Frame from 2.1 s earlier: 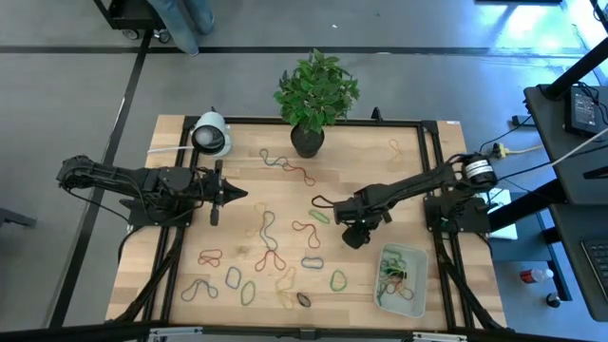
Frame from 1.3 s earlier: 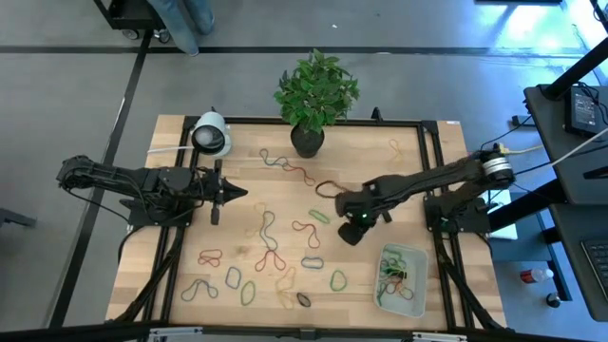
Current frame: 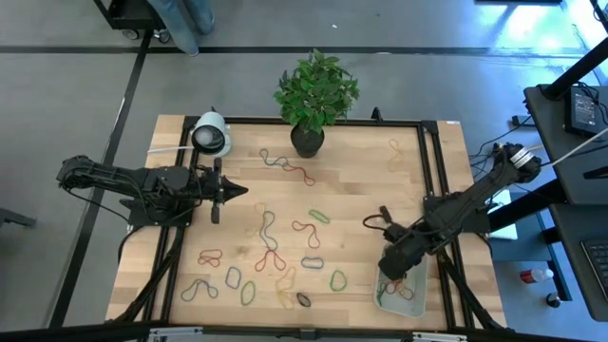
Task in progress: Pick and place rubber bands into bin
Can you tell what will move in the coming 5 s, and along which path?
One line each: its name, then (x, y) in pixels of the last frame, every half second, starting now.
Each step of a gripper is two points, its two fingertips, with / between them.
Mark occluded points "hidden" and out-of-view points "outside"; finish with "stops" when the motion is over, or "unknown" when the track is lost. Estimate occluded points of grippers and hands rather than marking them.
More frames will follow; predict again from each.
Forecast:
robot's left gripper: (249, 190)/(249, 190) (249, 190)/(249, 190) (249, 190)/(249, 190) (250, 193)/(250, 193) (255, 212)/(254, 212) (258, 211)/(258, 212) (261, 216)/(263, 222) (254, 227)/(257, 233) (254, 229)/(254, 229) (259, 224)/(259, 224) (271, 218)/(271, 218)
robot's right gripper: (399, 267)/(399, 267) (398, 272)/(402, 268) (394, 274)/(400, 269) (375, 245)/(375, 244) (362, 209)/(362, 209) (355, 199)/(355, 199) (358, 206)/(358, 206) (370, 208)/(370, 208) (376, 206)/(376, 206) stops

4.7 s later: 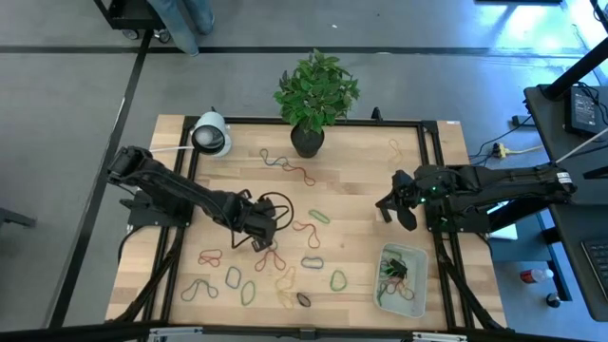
yellow rubber band: hidden hidden hidden hidden (390, 256) (392, 267) (392, 273) stops
robot's left gripper: (264, 221)/(264, 221) (278, 214)/(278, 214) (299, 208)/(299, 208) (349, 219)/(349, 219) (391, 242)/(391, 242) (393, 267)/(393, 267) (395, 269)/(395, 270) (390, 258)/(388, 267) (382, 248)/(382, 251) (330, 219)/(330, 219) (275, 203)/(275, 203)
robot's right gripper: (376, 206)/(376, 206) (376, 206)/(376, 206) (376, 206)/(376, 206) (376, 202)/(376, 202) (376, 198)/(376, 198) (376, 198)/(376, 198) (376, 198)/(376, 198) (376, 198)/(376, 198) (380, 200)/(380, 200) (377, 199)/(377, 199) (349, 197)/(349, 197)

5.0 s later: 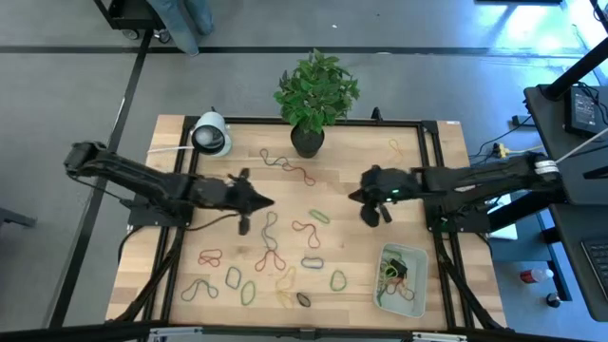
robot's left gripper: (275, 203)/(275, 203) (252, 199)/(252, 199) (246, 197)/(246, 197) (245, 199)/(245, 199) (245, 199)/(245, 199) (246, 197)/(246, 197) stops
robot's right gripper: (349, 197)/(349, 197) (326, 207)/(327, 205) (317, 214)/(320, 210) (322, 215)/(323, 213) (333, 218)/(333, 218) (381, 247)/(381, 247) (403, 287)/(403, 287) (409, 291)/(411, 289) (407, 291)/(413, 288) stops

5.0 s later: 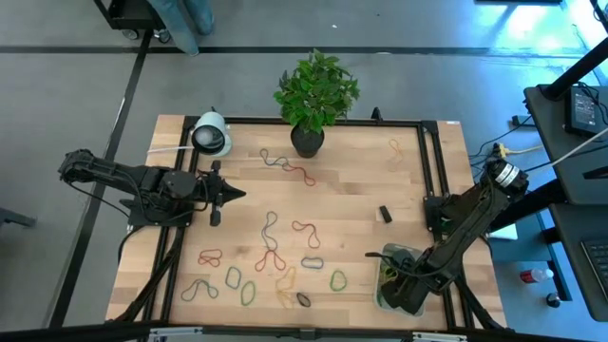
blue-grey rubber band: (269, 231) (269, 231) (269, 231) (269, 231) (269, 231) (269, 231) (269, 231) hidden hidden (346, 229) (387, 262)
robot's left gripper: (246, 194)/(246, 194) (246, 194)/(246, 194) (254, 198)/(254, 198) (279, 205)/(279, 205) (275, 201)/(278, 206) (271, 213)/(275, 218) (267, 221)/(270, 223) (276, 221)/(276, 221) (308, 215)/(308, 215) (350, 217)/(350, 217) (390, 253)/(390, 253)
robot's right gripper: (404, 291)/(408, 288) (403, 292)/(406, 290) (392, 251)/(392, 251) (369, 216)/(369, 216) (370, 210)/(370, 209) (372, 213)/(372, 212) (372, 213)/(372, 213) (372, 213)/(372, 213) (372, 213)/(372, 212) (372, 198)/(372, 197) (368, 187)/(368, 187)

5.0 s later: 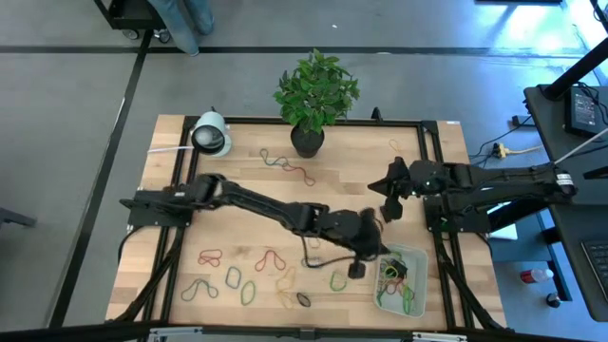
blue-grey rubber band: (387, 262) (392, 283) stops
robot's left gripper: (390, 253)/(390, 253) (403, 273)/(403, 273) (390, 264)/(388, 272) (372, 253)/(371, 256) (324, 235)/(324, 235) (267, 210)/(267, 210) (243, 201)/(243, 201) stops
robot's right gripper: (368, 187)/(368, 187) (369, 191)/(369, 191) (369, 192)/(369, 191) (371, 188)/(371, 188) (373, 190)/(373, 190) (385, 203)/(386, 202) (381, 212)/(390, 208) (381, 217)/(384, 216) (379, 225)/(380, 224) (402, 266)/(402, 266) (406, 277)/(409, 276)

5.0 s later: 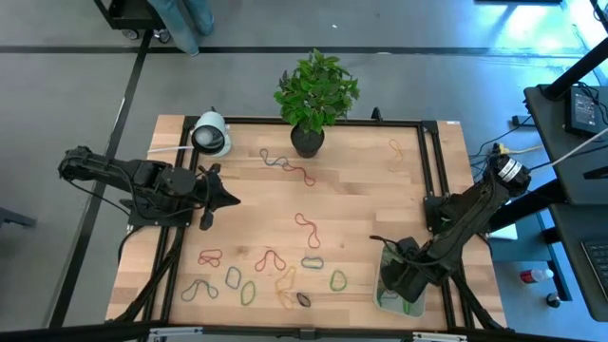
robot's left gripper: (241, 202)/(241, 202) (241, 202)/(241, 202) (241, 202)/(241, 202) (248, 205)/(248, 206) (261, 210)/(261, 210) (237, 215)/(237, 218) (215, 232)/(218, 239) (213, 240)/(215, 247) (211, 243)/(212, 252) (211, 248)/(211, 249) (212, 248)/(213, 254)
robot's right gripper: (406, 277)/(409, 276) (402, 281)/(411, 278) (398, 276)/(407, 272) (368, 237)/(368, 237) (352, 220)/(352, 220) (358, 215)/(358, 215) (352, 213)/(352, 213) (348, 212)/(348, 212) (345, 206)/(345, 206) stops

